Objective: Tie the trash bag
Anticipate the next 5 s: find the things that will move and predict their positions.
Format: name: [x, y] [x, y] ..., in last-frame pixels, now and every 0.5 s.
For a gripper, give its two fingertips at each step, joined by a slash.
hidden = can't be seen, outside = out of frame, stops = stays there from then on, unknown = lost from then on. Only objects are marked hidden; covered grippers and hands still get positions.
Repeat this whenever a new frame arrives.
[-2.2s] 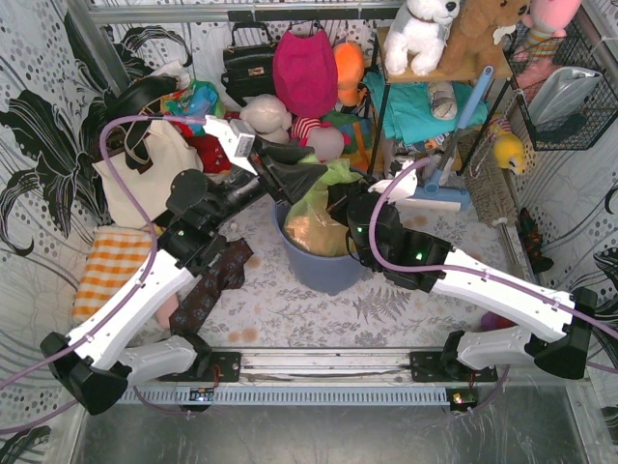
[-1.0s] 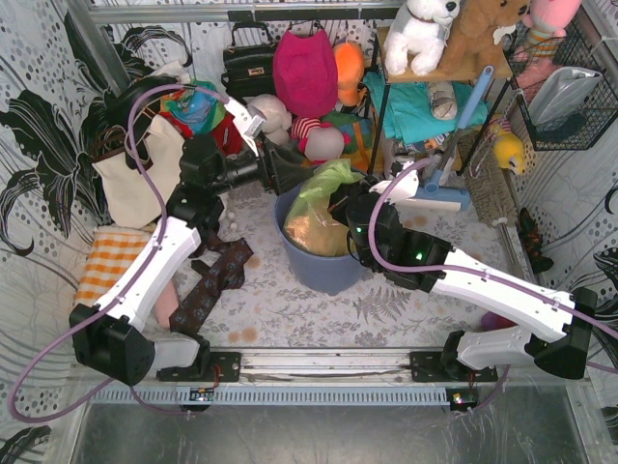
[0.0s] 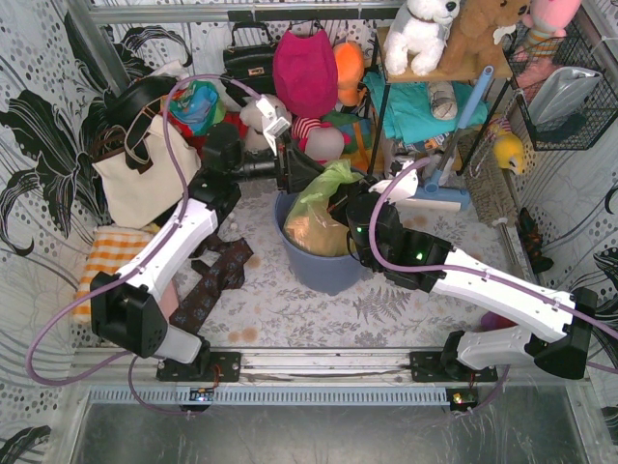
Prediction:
robot's left gripper: [325, 169]/[328, 178] [324, 171]/[324, 171] [317, 182]/[317, 182] [311, 193]/[311, 193] [305, 158]/[316, 173] [320, 169]/[323, 175] [322, 171]/[322, 171] [312, 182]/[312, 182] [309, 202]/[309, 202] [314, 216]/[314, 216] [313, 213]/[313, 213]
robot's right gripper: [332, 183]/[332, 183] [332, 183]/[332, 183] [326, 179]/[326, 179] [325, 176]/[325, 176] [328, 176]/[328, 176] [328, 176]/[328, 176] [330, 176]/[330, 176] [332, 175]/[332, 175] [322, 178]/[322, 178] [311, 173]/[311, 173] [295, 176]/[295, 176]

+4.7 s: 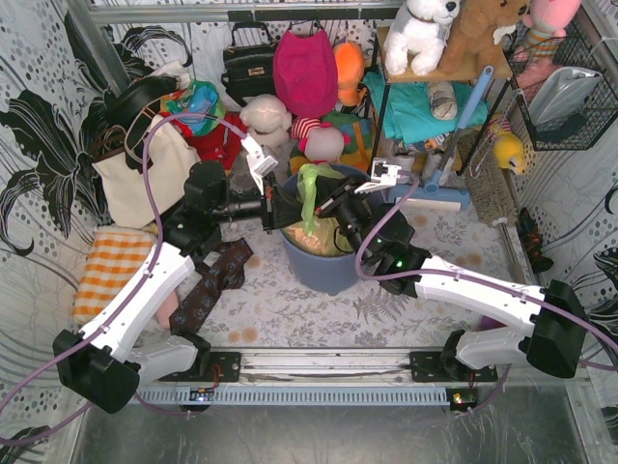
robot's left gripper: [314, 215]/[314, 215] [311, 212]/[311, 212] [311, 213]/[311, 213] [312, 226]/[312, 226] [304, 221]/[305, 224] [278, 187]/[284, 192] [286, 176]/[293, 175] [279, 174]/[286, 174] [279, 179]/[287, 177] [285, 181]/[291, 180] [288, 183]/[288, 183]
robot's right gripper: [303, 171]/[303, 171] [293, 179]/[293, 179] [285, 180]/[285, 180] [286, 184]/[286, 184] [287, 184]/[287, 184] [284, 189]/[284, 189] stops

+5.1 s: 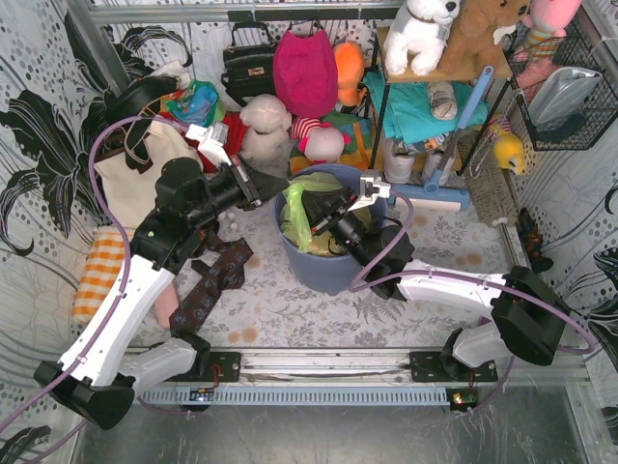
robot's left gripper: [288, 182]/[288, 182] [288, 178]/[288, 178] [291, 174]/[291, 174] [296, 171]/[296, 171] [298, 172]/[298, 172] [298, 161]/[298, 161] [306, 130]/[306, 130] [307, 138]/[307, 138] [310, 133]/[310, 133] [315, 130]/[315, 130] [316, 130]/[316, 130]
robot's right gripper: [284, 189]/[284, 189] [290, 192]/[291, 191] [312, 209]/[320, 204] [299, 225]/[312, 221] [294, 227]/[300, 226] [305, 228]/[305, 228] [312, 240]/[312, 240] [319, 264]/[323, 262] [328, 250]/[344, 213] [307, 235]/[315, 196] [303, 222]/[306, 205]

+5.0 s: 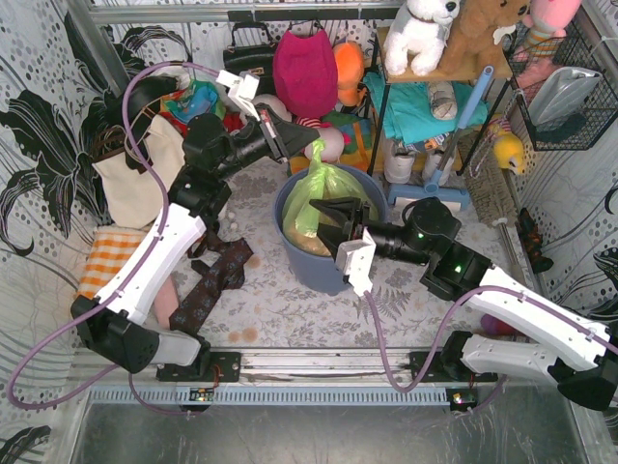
robot's left gripper: [316, 130]/[316, 130] [315, 129]/[315, 129] [306, 130]/[316, 135] [302, 139]/[316, 142] [315, 149]/[319, 149] [320, 145]/[320, 145] [321, 132]/[321, 132] [334, 136]/[334, 136] [333, 144]/[333, 144] [328, 138]/[328, 138] [329, 137]/[329, 137]
robot's right gripper: [303, 223]/[306, 206] [295, 219]/[295, 213] [300, 215]/[300, 215] [299, 216]/[299, 216] [299, 216]/[299, 216] [303, 211]/[303, 211] [307, 214]/[307, 214] [318, 247]/[318, 247] [317, 262]/[317, 262] [317, 270]/[317, 270] [313, 256]/[320, 256]

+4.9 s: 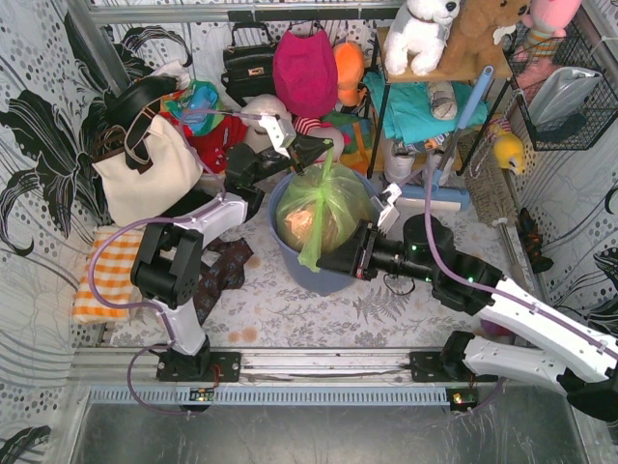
robot's left gripper: [329, 137]/[329, 137] [329, 141]/[329, 141] [329, 149]/[329, 149] [329, 152]/[329, 152] [333, 155]/[333, 155] [333, 156]/[333, 156] [335, 151]/[335, 151] [326, 132]/[326, 132] [319, 119]/[319, 119] stops
robot's right gripper: [315, 265]/[319, 266] [314, 250]/[323, 226] [327, 254]/[323, 226] [313, 252]/[307, 223] [297, 251]/[291, 230] [293, 248]/[291, 243] [309, 237]/[309, 237] [313, 206]/[313, 206] [312, 235]/[312, 235] [311, 236]/[311, 236] [315, 249]/[315, 249]

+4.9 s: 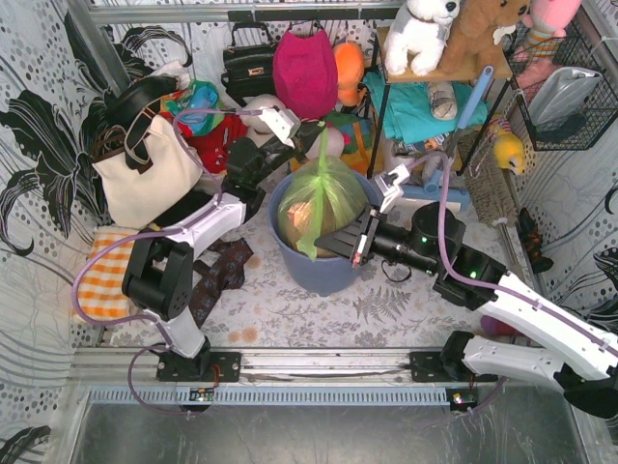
green plastic trash bag: [322, 203] [323, 205] [323, 207] [323, 207] [323, 206] [323, 193] [320, 186] stops
blue plastic bin: [323, 230] [323, 230] [323, 230] [323, 230] [323, 230] [327, 205] [319, 200] stops
robot's left gripper: [321, 120]/[321, 120] [325, 133]/[325, 133] [327, 135]/[327, 135] [328, 137]/[328, 137] [328, 135]/[328, 135] [329, 86]/[329, 86] [332, 117]/[332, 117] [324, 85]/[324, 85] [304, 95]/[333, 114] [221, 94]/[259, 97] [189, 216]/[221, 207]
robot's right gripper: [313, 242]/[313, 242] [321, 245]/[332, 237] [313, 255]/[322, 216] [301, 254]/[301, 219] [292, 233]/[292, 233] [298, 196]/[298, 196] [301, 228]/[301, 228] [301, 218]/[301, 218] [306, 224]/[309, 212] [336, 177]/[372, 150] [440, 208]/[476, 208]

